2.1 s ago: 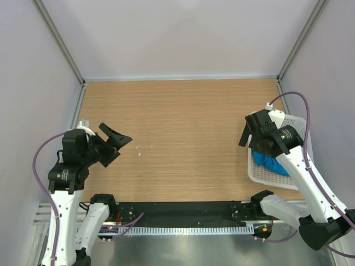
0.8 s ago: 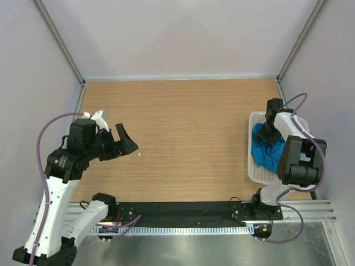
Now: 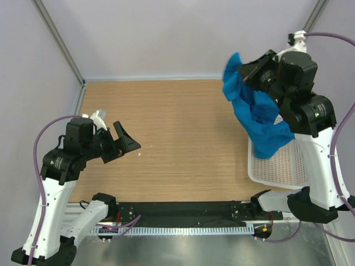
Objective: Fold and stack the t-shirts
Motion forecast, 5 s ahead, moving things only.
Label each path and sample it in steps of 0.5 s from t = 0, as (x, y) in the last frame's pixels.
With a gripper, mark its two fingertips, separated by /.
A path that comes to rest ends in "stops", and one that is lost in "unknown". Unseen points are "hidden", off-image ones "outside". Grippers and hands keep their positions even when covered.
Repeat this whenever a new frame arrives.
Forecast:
blue t-shirt: (258, 110) (211, 158) (202, 166) (203, 165) (200, 164) (187, 160) (177, 156) (176, 155) (173, 152) (170, 149) (169, 147)
robot's left gripper: (125, 152)/(140, 145) (114, 156)/(128, 147) (134, 169)/(147, 156) (151, 179)/(167, 173) (160, 180)/(162, 180) (129, 142)/(129, 142) (113, 151)/(130, 142) (105, 161)/(121, 150) (110, 164)/(122, 152) (109, 178)/(118, 164) (105, 178)/(111, 167)
robot's right gripper: (240, 68)/(240, 68) (173, 157)/(178, 158) (211, 154)/(227, 156) (222, 152)/(239, 153) (223, 152)/(239, 153) (218, 154)/(235, 155) (212, 154)/(227, 154) (218, 174)/(228, 176) (204, 149)/(213, 150) (212, 149)/(224, 149) (217, 158)/(229, 159)

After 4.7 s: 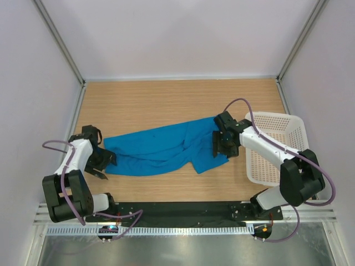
blue t-shirt: (169, 147) (169, 147) (169, 147) (169, 147) (169, 146) (168, 137) (168, 113) (172, 94) (164, 91) (156, 67) (167, 49)
robot's left gripper: (107, 178)/(114, 165) (104, 178)/(109, 168) (110, 170)/(110, 170) (110, 169)/(110, 169) (108, 167)/(108, 167) (98, 146)/(98, 146) (82, 97)/(82, 97) (66, 64)/(66, 64) (63, 31)/(63, 31) (64, 16)/(64, 15) (64, 26)/(64, 26)
robot's right gripper: (215, 156)/(227, 157) (218, 157)/(230, 158) (219, 157)/(231, 159) (224, 159)/(232, 159) (224, 158)/(224, 158) (227, 117)/(227, 117) (246, 78)/(246, 78) (283, 45)/(283, 45) (269, 8)/(269, 8) (243, 0)/(243, 0) outside

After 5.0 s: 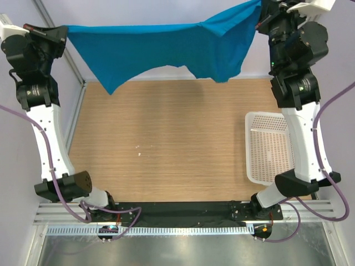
blue t-shirt: (166, 48) (171, 67) (174, 86) (178, 101) (180, 122) (172, 135) (168, 135) (166, 133) (166, 136) (166, 139) (166, 139)
robot's left gripper: (64, 26)/(64, 26) (56, 27)/(56, 27) (45, 30)/(45, 30) (35, 50)/(35, 50) (26, 69)/(26, 69) (79, 94)/(79, 94) (99, 113)/(99, 113) (98, 101)/(98, 101) (102, 109)/(102, 109) (105, 122)/(105, 121) (102, 125)/(102, 125)
robot's right gripper: outside (288, 6)/(288, 6) (322, 9)/(322, 9) outside outside (252, 49)/(252, 49) (209, 73)/(209, 73) (205, 71)/(205, 71) (209, 87)/(209, 87) (217, 106)/(217, 106) (216, 115)/(216, 115)

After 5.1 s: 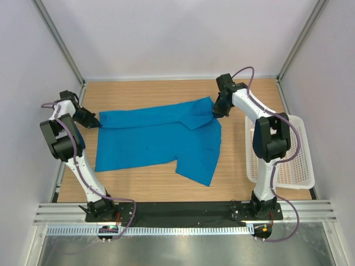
robot's left gripper: (101, 126)/(101, 126) (100, 130)/(102, 127) (98, 131)/(102, 125) (109, 116)/(110, 112) (112, 118)/(113, 115) (110, 118)/(111, 115) (110, 117)/(111, 113) (107, 114)/(108, 108) (109, 125)/(110, 122) (111, 123)/(114, 117) (124, 135)/(127, 129)
robot's right gripper: (216, 117)/(216, 117) (215, 121)/(216, 121) (211, 101)/(217, 102) (206, 100)/(212, 102) (204, 97)/(209, 98) (208, 99)/(208, 99) (213, 98)/(213, 98) (213, 91)/(217, 92) (211, 118)/(211, 118) (208, 116)/(213, 117) (183, 126)/(188, 124)

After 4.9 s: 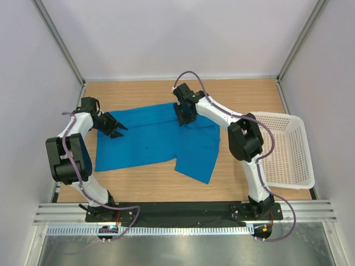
robot's left gripper: (124, 134)/(127, 129) (124, 134)/(127, 129) (124, 135)/(127, 130) (124, 135)/(127, 130) (125, 136)/(128, 131) (125, 133)/(128, 128) (125, 132)/(128, 127) (122, 135)/(127, 129) (110, 154)/(117, 145) (101, 173)/(107, 164) (101, 176)/(105, 168)
robot's right gripper: (181, 125)/(187, 123) (186, 127)/(190, 126) (188, 127)/(188, 127) (184, 122)/(184, 122) (181, 128)/(187, 128) (204, 104)/(204, 104) (202, 100)/(202, 100) (205, 94)/(211, 97) (215, 140)/(223, 142) (218, 164)/(226, 165) (217, 164)/(225, 164)

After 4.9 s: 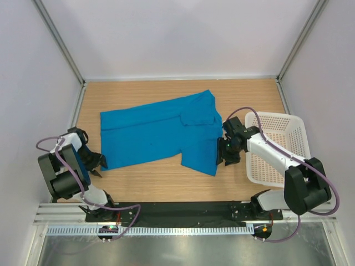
blue t-shirt: (168, 133) (168, 133) (168, 133) (168, 133) (168, 134) (169, 137) (167, 126) (168, 123) stops
robot's left gripper: (101, 176)/(105, 168) (103, 169)/(103, 169) (103, 169)/(103, 169) (103, 169)/(103, 169) (103, 169)/(103, 169) (102, 169)/(102, 169) (98, 142)/(98, 142) (102, 130)/(102, 130) (104, 128)/(104, 128) (101, 126)/(104, 121) (115, 134)/(120, 128)
robot's right gripper: (217, 164)/(225, 165) (209, 164)/(219, 166) (211, 170)/(220, 172) (212, 162)/(220, 163) (218, 163)/(218, 163) (222, 162)/(222, 162) (219, 128)/(219, 128) (216, 111)/(216, 111) (214, 107)/(214, 107) (213, 107)/(213, 108) (215, 99)/(220, 102)

